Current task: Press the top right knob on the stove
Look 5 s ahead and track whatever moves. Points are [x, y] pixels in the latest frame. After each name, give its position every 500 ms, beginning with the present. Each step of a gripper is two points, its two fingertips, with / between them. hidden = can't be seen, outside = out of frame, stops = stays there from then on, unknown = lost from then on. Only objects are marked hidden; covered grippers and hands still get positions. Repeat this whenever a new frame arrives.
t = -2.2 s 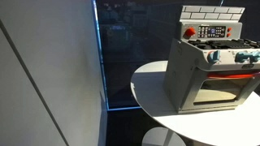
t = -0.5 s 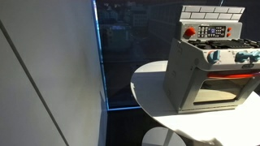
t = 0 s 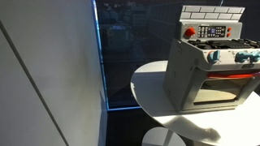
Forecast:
black robot gripper: outside outside outside outside outside outside [250, 20]/[249, 19] [243, 24]/[242, 24] [239, 27]/[238, 26] [237, 28]/[237, 27] [236, 28]/[235, 27]

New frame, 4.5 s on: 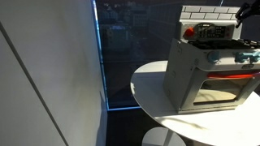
black robot gripper: [237, 28]/[236, 27] [236, 28]/[235, 27] [235, 29]/[234, 28] [234, 30]/[233, 29] [233, 30]/[232, 29] [232, 30]/[231, 29] [231, 30]/[230, 29] [230, 30]/[230, 29] [230, 30]/[230, 29] [233, 30]/[232, 29] [238, 29]/[237, 28]

